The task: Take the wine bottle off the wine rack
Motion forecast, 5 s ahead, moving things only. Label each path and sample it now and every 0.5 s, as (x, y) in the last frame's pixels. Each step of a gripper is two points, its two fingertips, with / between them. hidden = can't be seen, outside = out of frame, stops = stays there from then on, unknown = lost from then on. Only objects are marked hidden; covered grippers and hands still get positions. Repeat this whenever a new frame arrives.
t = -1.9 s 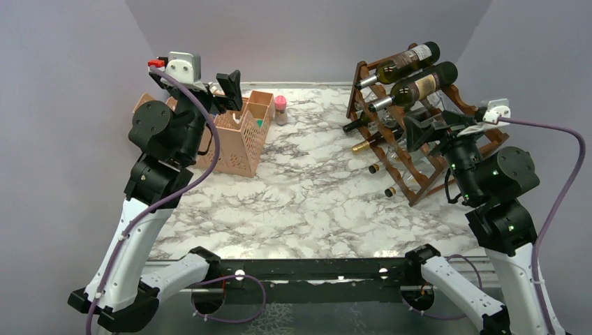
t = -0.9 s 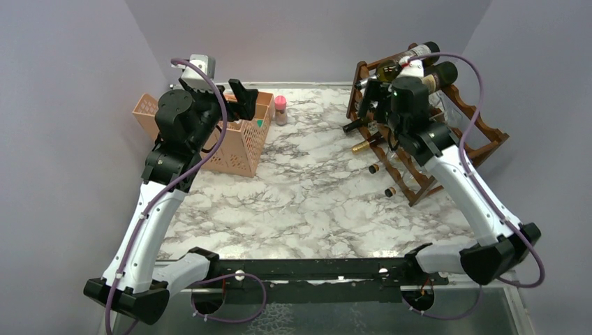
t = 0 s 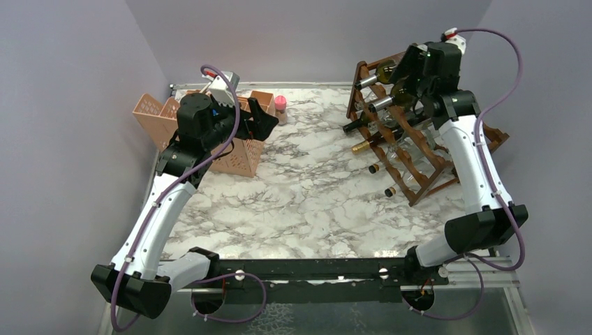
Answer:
dark green wine bottle with brown label: (419, 87) (419, 87) (419, 87) (419, 88) (422, 89) (415, 90) (383, 95) (359, 104) (346, 109) (341, 112) (339, 114)
robot's left gripper: (252, 113)/(277, 118) (253, 119)/(277, 124) (255, 121)/(279, 125) (256, 123)/(280, 126) (257, 124)/(281, 127) (261, 129)/(284, 132) (295, 144)/(316, 159) (308, 131)/(326, 160) (327, 126)/(342, 152) (336, 124)/(347, 144) (342, 126)/(348, 135)
robot's right gripper: (396, 73)/(423, 86) (422, 73)/(440, 94) (413, 75)/(424, 98) (410, 77)/(414, 97) (414, 75)/(416, 96) (410, 78)/(412, 98) (370, 83)/(374, 102) (350, 92)/(352, 113) (337, 97)/(338, 119) (332, 102)/(332, 124) (331, 102)/(329, 125)

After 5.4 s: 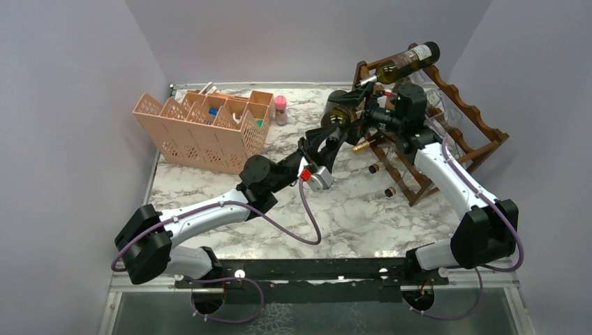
dark green wine bottle with brown label: (339, 115) (317, 130) (294, 147) (278, 151) (277, 129) (286, 117) (285, 128) (276, 143) (268, 151) stops
robot's left gripper: (340, 122)/(346, 131) (316, 119)/(324, 127) (292, 125)/(302, 131) (281, 100)/(290, 103) (281, 87)/(289, 90) (289, 73)/(296, 76) (298, 106)/(306, 110) (271, 114)/(280, 116) (264, 117)/(272, 119) (254, 115)/(282, 124) (256, 110)/(284, 122)
robot's right gripper: (330, 100)/(329, 129) (331, 105)/(329, 133) (329, 96)/(338, 106) (357, 102)/(377, 97) (368, 106)/(391, 105) (370, 105)/(394, 103) (358, 108)/(380, 103) (355, 112)/(376, 106) (354, 112)/(374, 108) (353, 112)/(374, 107) (349, 112)/(370, 108)

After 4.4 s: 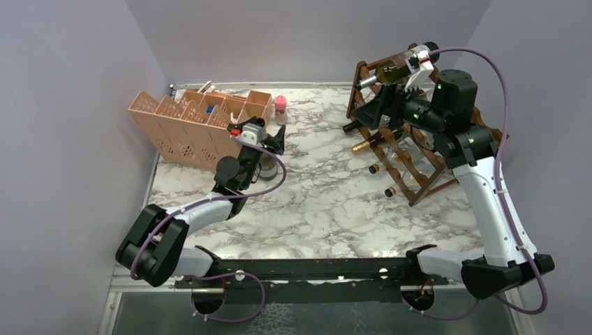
olive green wine bottle with white and brown label: (403, 64) (403, 64) (403, 64) (403, 64) (403, 64) (403, 64) (403, 64) (405, 63) (405, 62) (380, 75) (357, 93)
robot's left gripper: (255, 115)/(283, 124) (256, 112)/(284, 123) (242, 90)/(275, 107) (230, 108)/(263, 124) (221, 112)/(255, 127) (222, 112)/(255, 126) (224, 112)/(257, 126) (226, 112)/(258, 127) (233, 113)/(263, 129) (287, 114)/(305, 149) (322, 107)/(332, 137)
robot's right gripper: (353, 112)/(374, 107) (350, 111)/(370, 108) (347, 108)/(368, 108) (372, 64)/(398, 76) (408, 54)/(423, 75) (399, 53)/(409, 76) (394, 56)/(398, 79) (394, 56)/(395, 76) (410, 39)/(407, 62) (372, 63)/(369, 85) (347, 83)/(343, 106)

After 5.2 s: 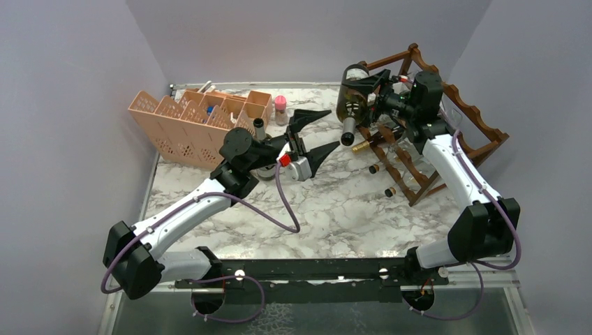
olive green wine bottle with white and brown label: (352, 98) (344, 105) (344, 107) (334, 114) (323, 121) (299, 146) (264, 184) (223, 175) (214, 167) stops
robot's left gripper: (332, 110)/(340, 140) (355, 121)/(358, 143) (358, 123)/(361, 138) (357, 122)/(359, 132) (345, 116)/(348, 126) (310, 116)/(318, 124) (268, 156)/(277, 161) (212, 146)/(221, 147) (195, 138)/(204, 136) (185, 141)/(210, 135) (165, 125)/(199, 116)
robot's right gripper: (343, 85)/(340, 109) (335, 93)/(332, 117) (334, 97)/(331, 121) (335, 97)/(330, 126) (335, 101)/(333, 131) (349, 87)/(352, 113) (346, 95)/(351, 99) (349, 100)/(360, 98) (349, 103)/(362, 101) (348, 106)/(361, 103) (334, 110)/(349, 105)

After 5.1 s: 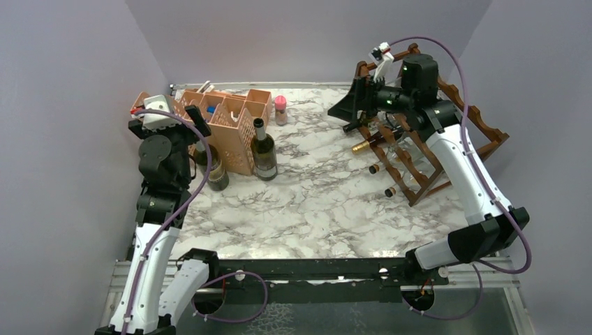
robot's left gripper: (162, 115)/(197, 106) (211, 58)/(248, 66) (239, 57)/(275, 72) (211, 85)/(249, 95) (196, 91)/(236, 97) (195, 90)/(235, 97) (198, 91)/(238, 97) (201, 90)/(240, 98) (202, 90)/(242, 98) stops
robot's right gripper: (328, 112)/(344, 105) (308, 129)/(332, 113) (337, 134)/(357, 115) (339, 124)/(355, 107) (346, 114)/(356, 101) (354, 107)/(362, 95) (360, 106)/(366, 95) (360, 105)/(365, 98) (357, 112)/(366, 99) (359, 113)/(368, 99) (356, 108)/(364, 93)

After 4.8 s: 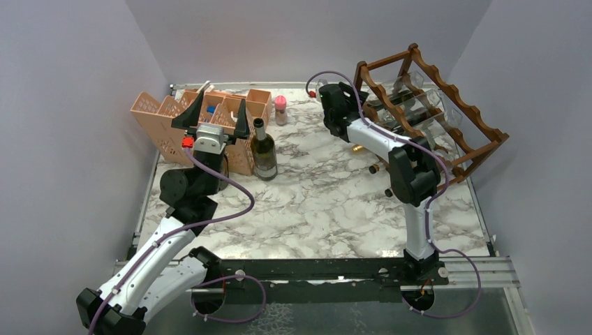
clear glass bottle: (390, 94) (390, 94) (390, 94) (390, 94) (390, 94) (389, 94) (386, 94) (377, 97) (363, 102) (354, 106) (350, 108)
robot's right gripper: (357, 108)/(366, 93) (356, 109)/(363, 95) (359, 110)/(365, 96) (359, 107)/(364, 97) (358, 108)/(361, 99) (355, 108)/(359, 99) (354, 108)/(357, 100) (337, 113)/(340, 105) (330, 118)/(332, 110) (320, 123)/(323, 115) (317, 120)/(321, 113)

